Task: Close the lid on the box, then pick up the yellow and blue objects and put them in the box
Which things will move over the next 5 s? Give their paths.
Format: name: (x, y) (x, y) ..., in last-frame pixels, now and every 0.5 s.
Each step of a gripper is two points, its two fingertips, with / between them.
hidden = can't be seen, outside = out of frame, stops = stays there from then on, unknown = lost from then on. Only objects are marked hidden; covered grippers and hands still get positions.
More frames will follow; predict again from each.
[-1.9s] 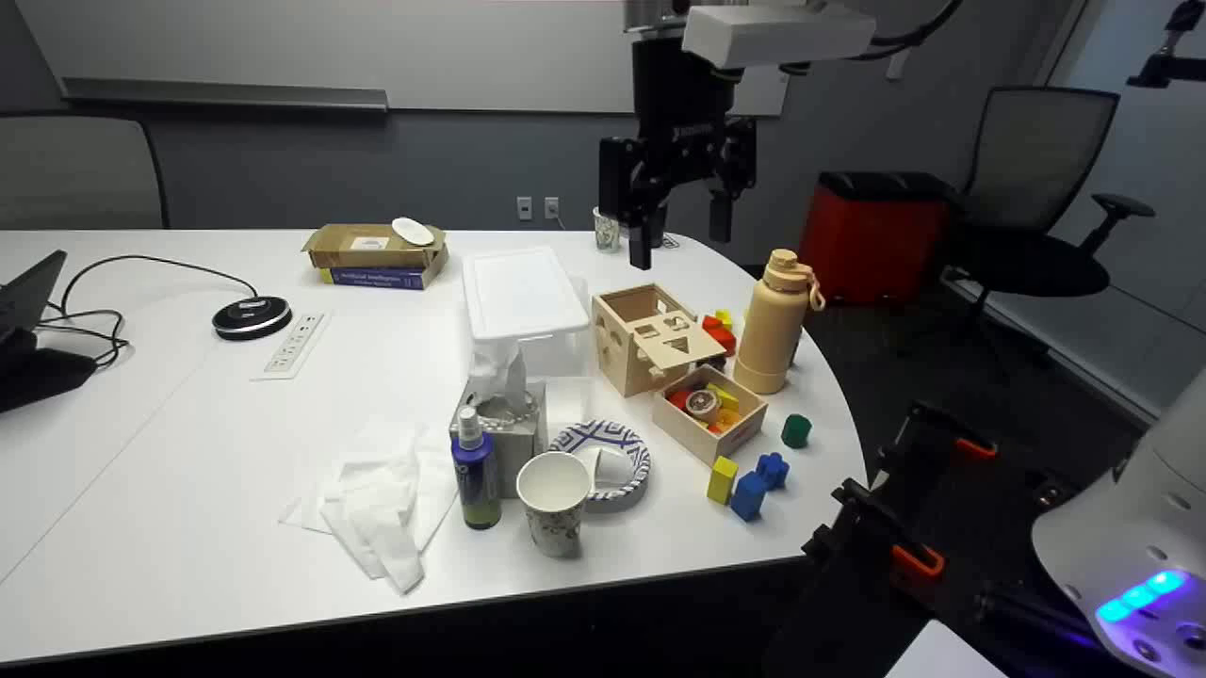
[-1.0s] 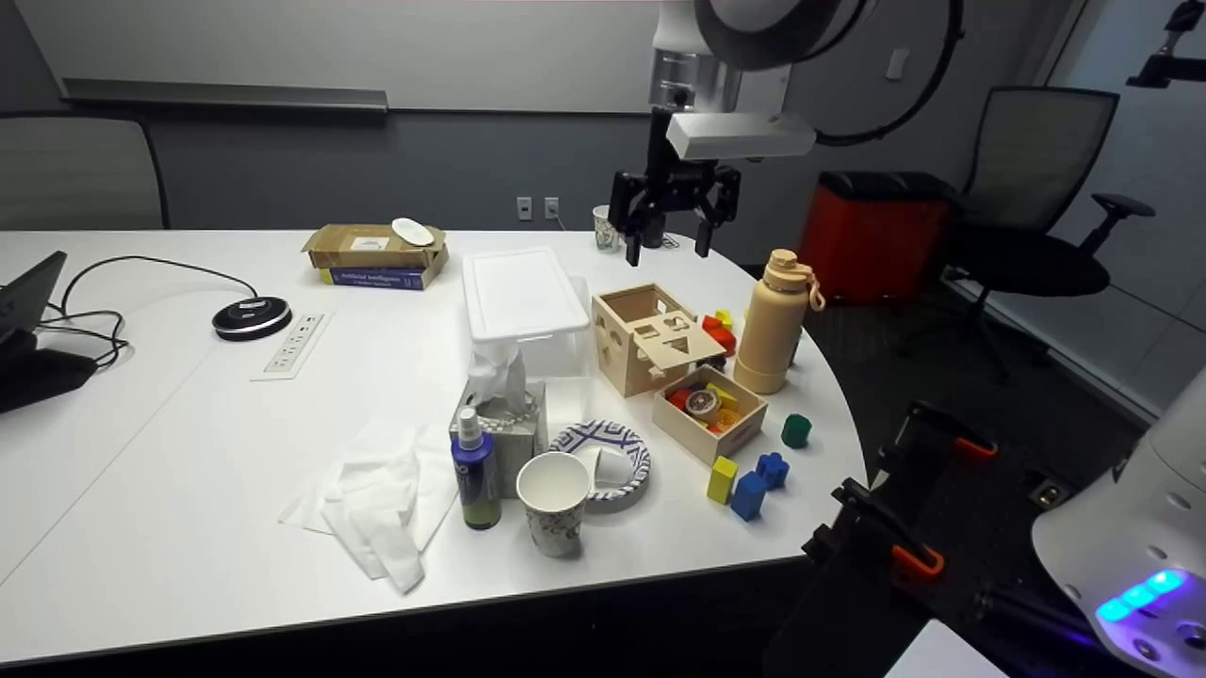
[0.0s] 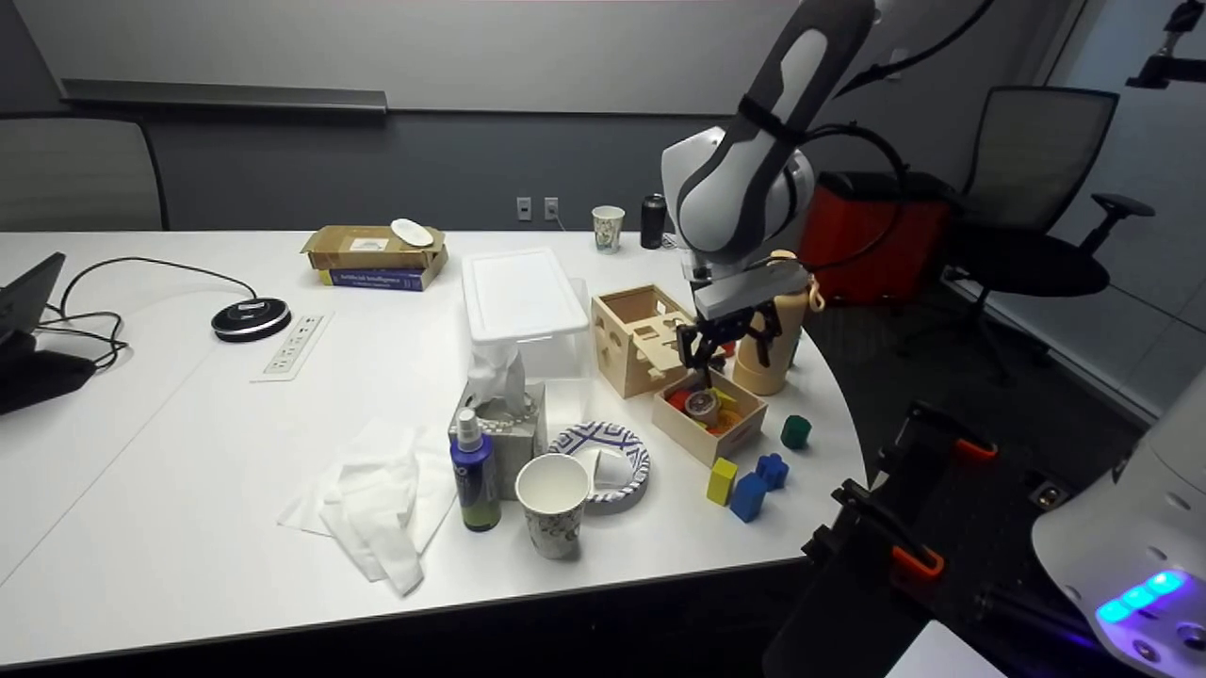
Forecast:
wooden lid with shape holes: (675, 341) (673, 338) (653, 317) (642, 308) stops
gripper: (762, 365)/(710, 384) (729, 366)/(681, 386) (709, 344)/(663, 364) (710, 331)/(665, 349) (700, 319)/(654, 335) (694, 337)/(646, 355) (715, 368)/(665, 391) (756, 412)/(709, 442) (763, 435)/(720, 467) (748, 452)/(707, 487) (740, 456)/(713, 478)

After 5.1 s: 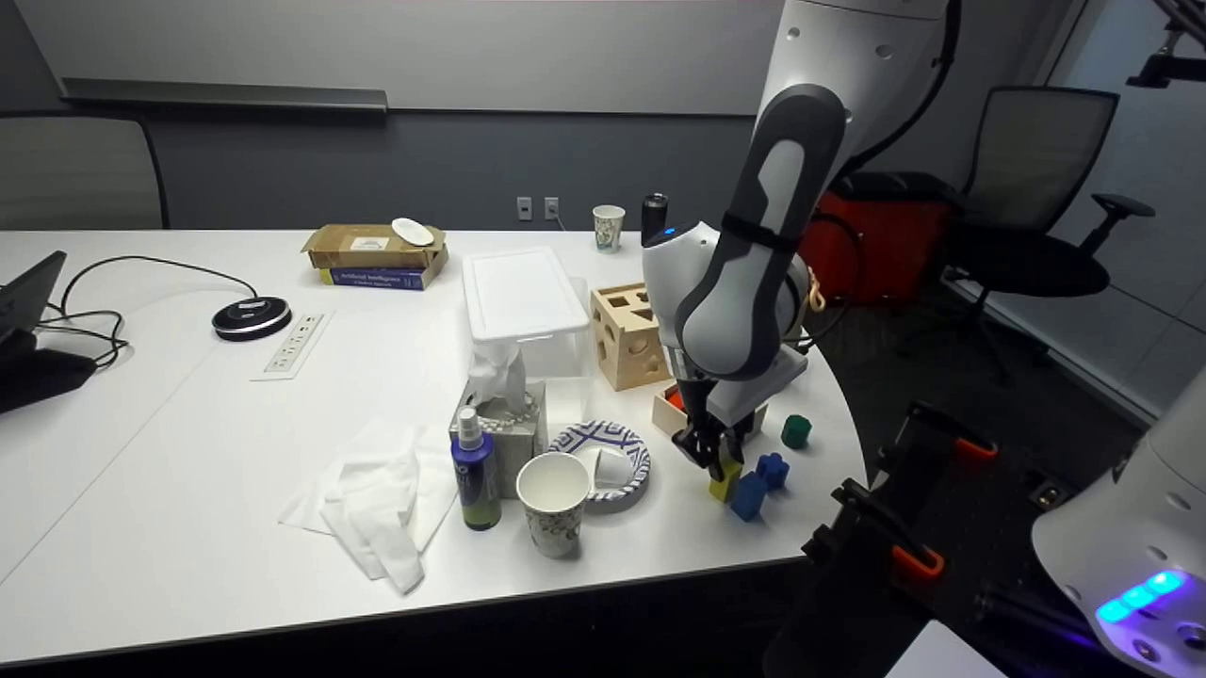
yellow block: (724, 478) (719, 470) (696, 416) (661, 306) (634, 239) (624, 259) (622, 277) (622, 283) stops
gripper: (737, 460)/(716, 476) (729, 459)/(714, 471) (708, 420)/(691, 432) (669, 280)/(651, 286) (643, 220)/(625, 223) (631, 254)/(615, 258) (631, 269)/(615, 273) (631, 275)/(615, 279) stops

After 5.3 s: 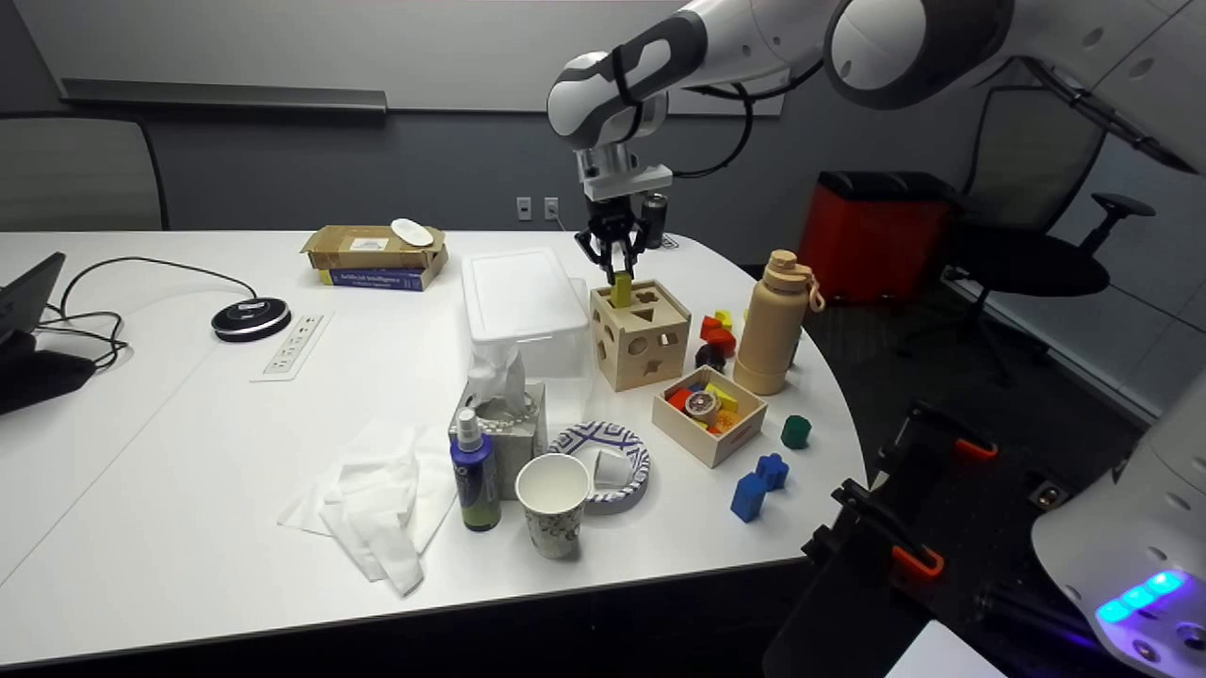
yellow block: (620, 290) (625, 312) (631, 334) (635, 344) (637, 345) (637, 345) (637, 345) hidden (637, 345) stops
gripper: (629, 279)/(613, 283) (626, 285)/(610, 289) (630, 283)/(601, 290) (629, 259)/(585, 270) (623, 269)/(576, 283) (642, 302)/(592, 316) (641, 304)/(592, 318) (665, 359)/(621, 382) (710, 407)/(666, 436) (799, 446)/(748, 474) (821, 417)/(763, 424)

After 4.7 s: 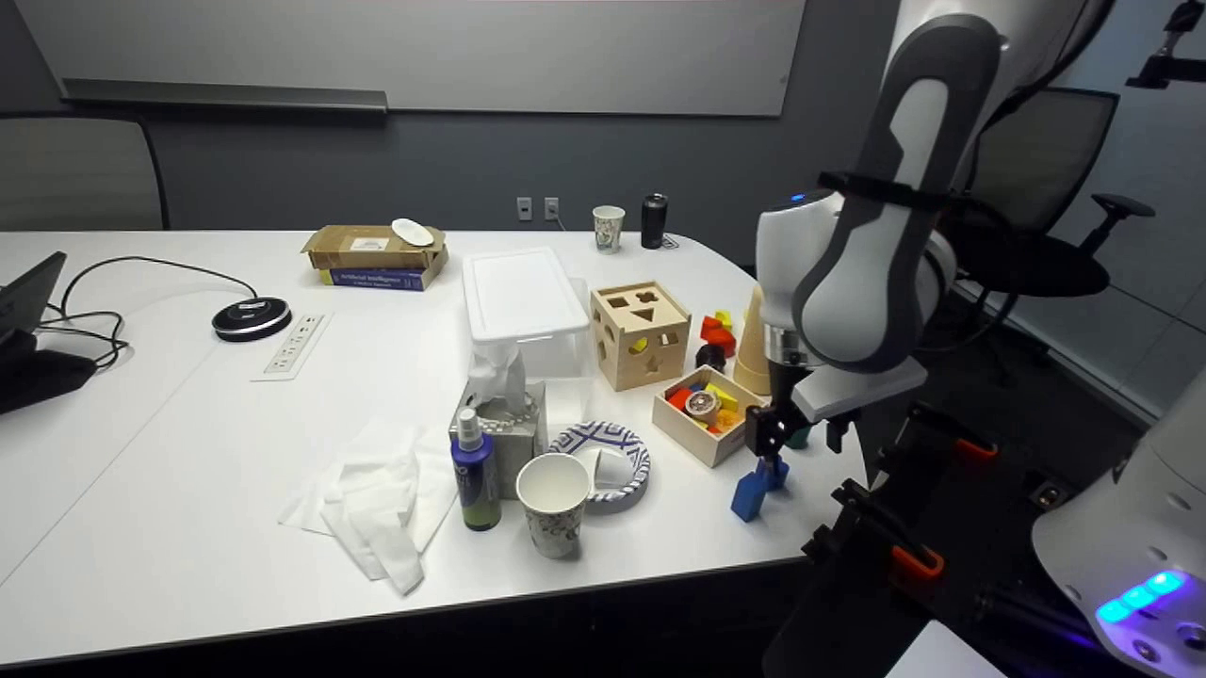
blue block: (771, 471) (771, 471) (771, 471) (771, 471) (771, 471) (776, 471) (774, 471) (757, 407) (739, 344) (697, 265) (684, 247)
gripper: (829, 448)/(774, 469) (821, 410)/(764, 416) (827, 430)/(770, 440) (817, 444)/(763, 456) (808, 455)/(758, 468) (791, 465)/(767, 472) (787, 466)/(764, 473) (785, 440)/(762, 446) (756, 345)/(735, 353) (707, 259)/(688, 269) (694, 243)/(678, 254)

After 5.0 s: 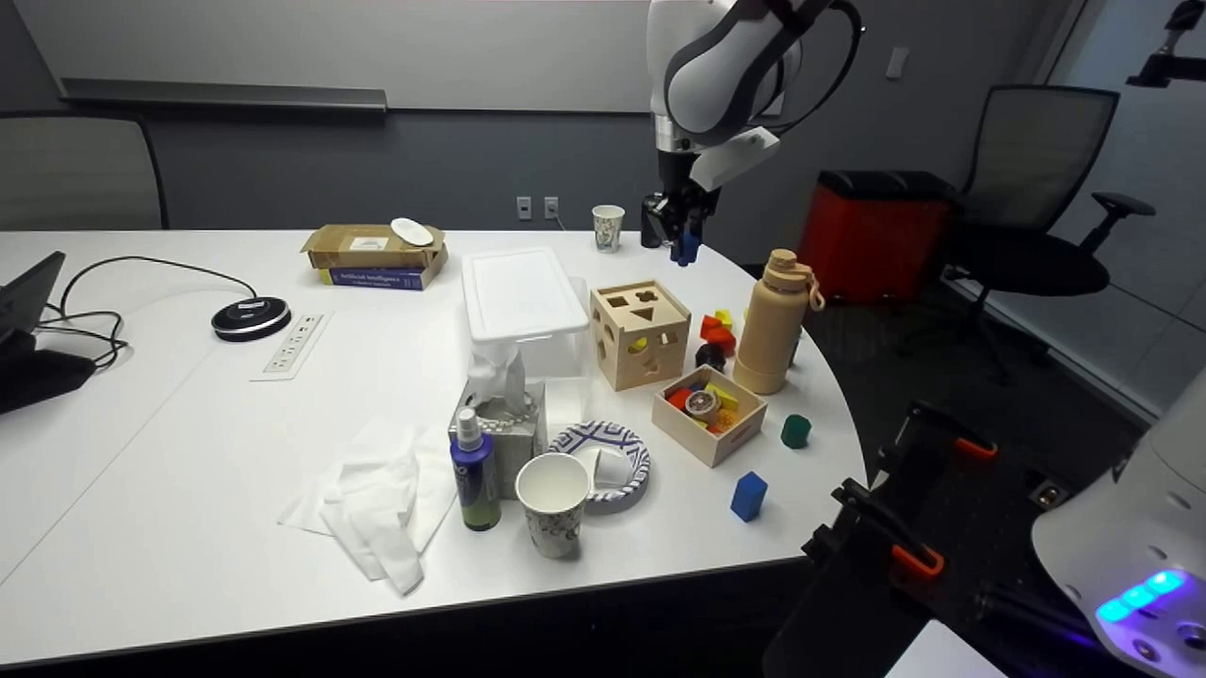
blue block: (684, 247) (668, 264) (644, 274) (644, 285) stops
gripper: (694, 243)/(678, 254) (679, 260)/(664, 271) (652, 268)/(639, 278) (652, 280)/(638, 290) (656, 283)/(643, 293) stops

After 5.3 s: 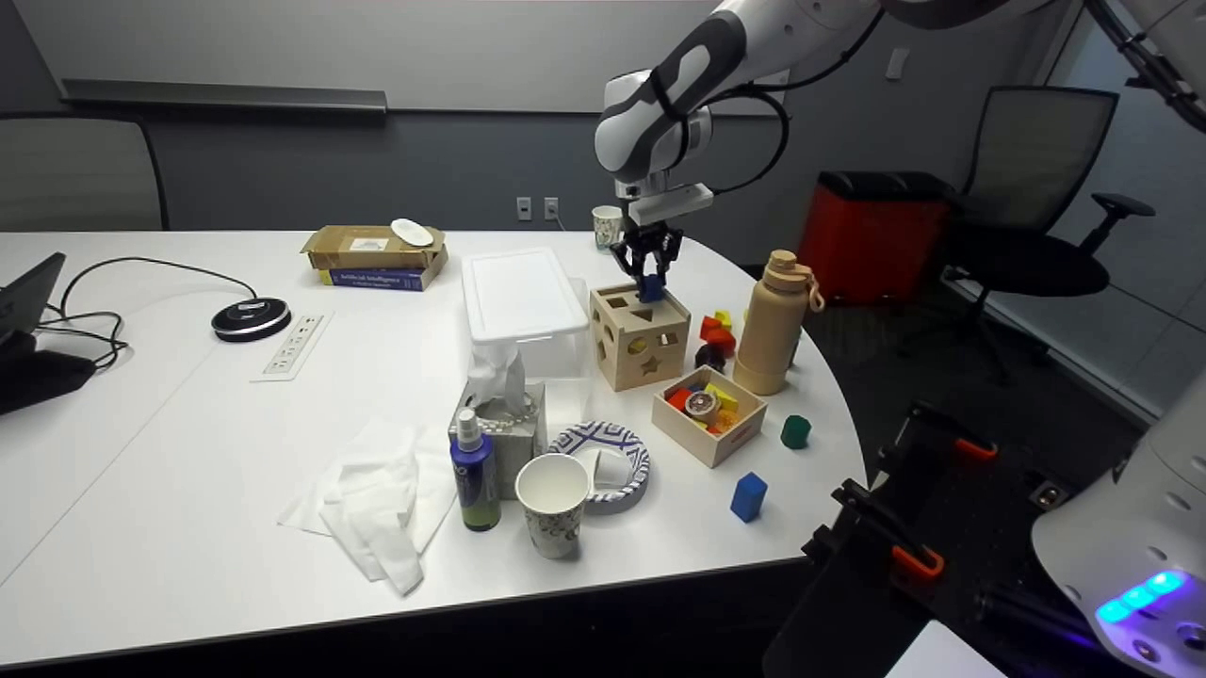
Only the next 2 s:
gripper: (661, 284)/(643, 290) (655, 289)/(637, 295) (654, 292)/(635, 299) (660, 303)/(625, 315) (657, 299)/(617, 311)

